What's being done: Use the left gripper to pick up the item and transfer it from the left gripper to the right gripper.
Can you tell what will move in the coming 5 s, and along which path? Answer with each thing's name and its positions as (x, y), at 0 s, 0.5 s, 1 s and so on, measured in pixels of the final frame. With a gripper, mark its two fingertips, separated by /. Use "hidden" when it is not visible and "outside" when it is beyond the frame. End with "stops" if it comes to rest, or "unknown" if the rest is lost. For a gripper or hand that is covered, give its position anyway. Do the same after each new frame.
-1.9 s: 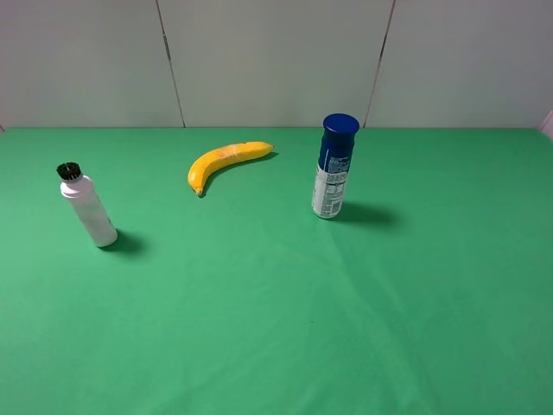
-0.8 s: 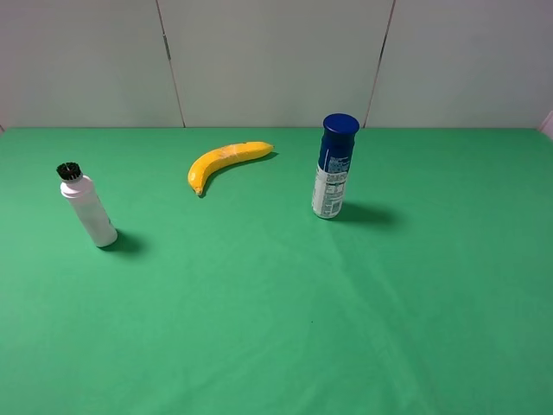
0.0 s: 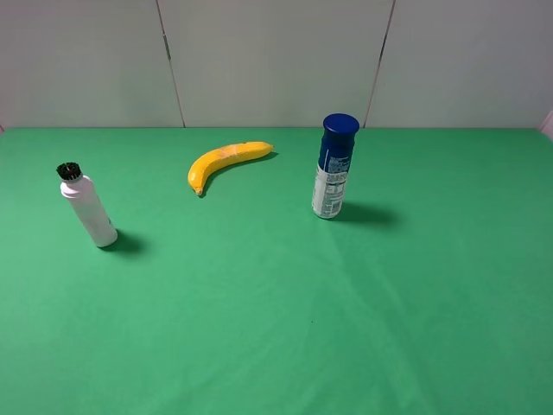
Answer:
white bottle with black cap: (88, 207) (88, 207) (88, 207) (88, 207) (88, 207) (88, 207) (88, 207) (89, 207) (94, 207) (93, 206) (71, 181)
left gripper: outside outside outside outside (82, 187)/(7, 190) (114, 201)/(34, 203) (123, 208)/(50, 210) (118, 204)/(59, 206) (106, 201)/(74, 203) (105, 200)/(73, 202) (84, 172)/(49, 175)

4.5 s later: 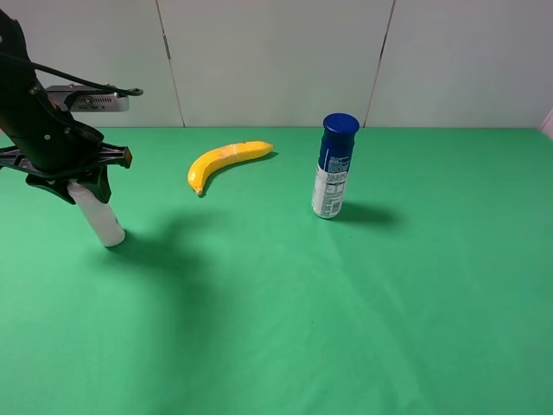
white bottle with black cap: (94, 207) (72, 182) (99, 161) (162, 140) (209, 106) (269, 141) (308, 144) (333, 149) (342, 156) (344, 161) (339, 171)
left gripper: (106, 201)/(74, 203) (85, 173)/(50, 176) (108, 146)/(74, 157) (164, 116)/(136, 140) (206, 78)/(183, 112) (267, 112)/(240, 143) (304, 113)/(280, 147) (325, 115)/(301, 152) (333, 121)/(308, 159) (334, 123)/(308, 162) (329, 133)/(303, 169)
right gripper: outside outside outside outside outside outside (521, 186)/(551, 169) (478, 186)/(532, 161) (438, 159)/(496, 122) (408, 148)/(457, 110) (386, 162)/(431, 120)

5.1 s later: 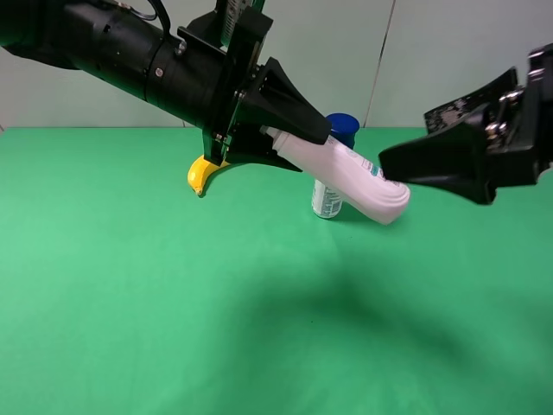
white bottle with black cap: (337, 174) (337, 174) (335, 174) (334, 175) (333, 176) (329, 178) (325, 181) (330, 192) (347, 217) (357, 227) (363, 233)
left gripper: (327, 136)/(302, 170) (327, 136)/(302, 170) (326, 137)/(300, 171) (326, 138)/(300, 172) (331, 131)/(294, 173) (342, 113)/(279, 177) (341, 118)/(277, 184) (332, 127)/(274, 188) (314, 131)/(261, 182) (299, 128)/(249, 176) (287, 125)/(238, 170)
right gripper: (381, 166)/(426, 123) (334, 223)/(372, 164) (324, 216)/(361, 160) (323, 208)/(354, 161) (329, 205)/(352, 168) (330, 208)/(349, 172) (330, 209)/(349, 173) (330, 210)/(349, 175) (332, 211)/(348, 179) stops

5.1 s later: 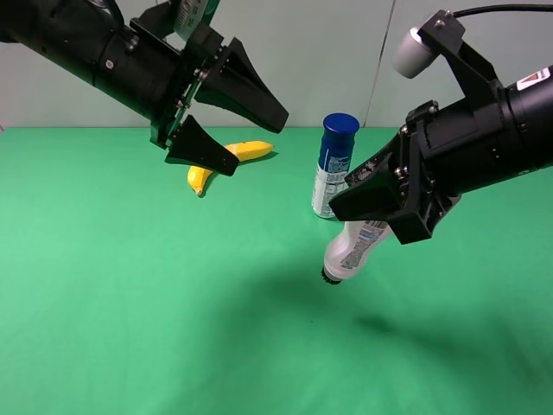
white bottle with black cap: (365, 234) (365, 235) (365, 235) (365, 235) (365, 235) (365, 234) (362, 229) (358, 203) (377, 190) (422, 167) (433, 166)
left gripper: (283, 124)/(235, 169) (235, 124)/(180, 148) (183, 125)/(120, 129) outside outside outside outside outside outside outside outside
right gripper: (334, 211)/(347, 182) (334, 211)/(347, 182) (334, 211)/(347, 182) (334, 210)/(347, 182) (334, 210)/(347, 182) (333, 209)/(347, 182) (333, 204)/(347, 176) (333, 174)/(348, 152) (352, 160)/(367, 144) (397, 141)/(402, 128) (404, 139)/(410, 129)

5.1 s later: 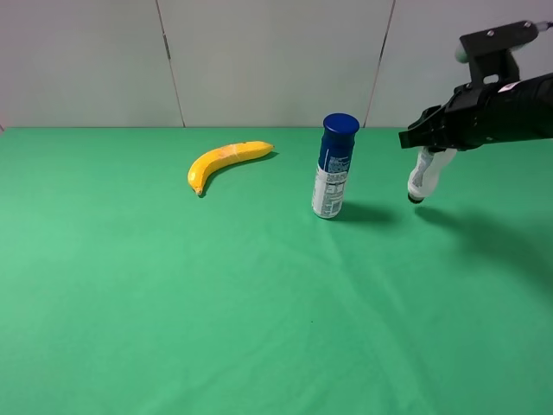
white bottle with black cap: (431, 168) (420, 196) stops
right gripper: (401, 140)/(409, 131) (393, 159)/(402, 151) (404, 166)/(385, 159) (415, 143)/(393, 133) (446, 136)/(417, 122) (496, 185)/(475, 169) (545, 234)/(533, 216) outside outside outside outside

